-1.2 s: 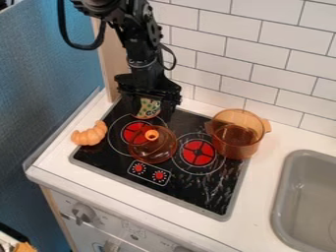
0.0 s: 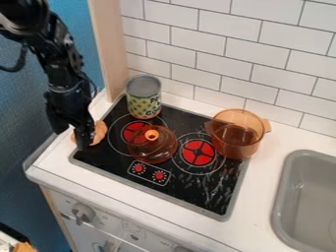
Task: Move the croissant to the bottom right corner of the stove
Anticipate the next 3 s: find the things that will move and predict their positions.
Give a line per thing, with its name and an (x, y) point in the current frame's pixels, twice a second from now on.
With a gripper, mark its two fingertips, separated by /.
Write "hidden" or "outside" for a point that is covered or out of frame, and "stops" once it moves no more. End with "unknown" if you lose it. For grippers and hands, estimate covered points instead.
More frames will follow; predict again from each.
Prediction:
orange toy croissant: (90, 134) (88, 133) (86, 132) (85, 138) (121, 139) (166, 160) (194, 183)
black robot gripper: (59, 132)/(82, 149) (73, 130)/(91, 144) (80, 129)/(94, 141) (80, 135)/(94, 148) (116, 134)/(131, 150) (161, 155)/(176, 175) (188, 177)/(204, 202)

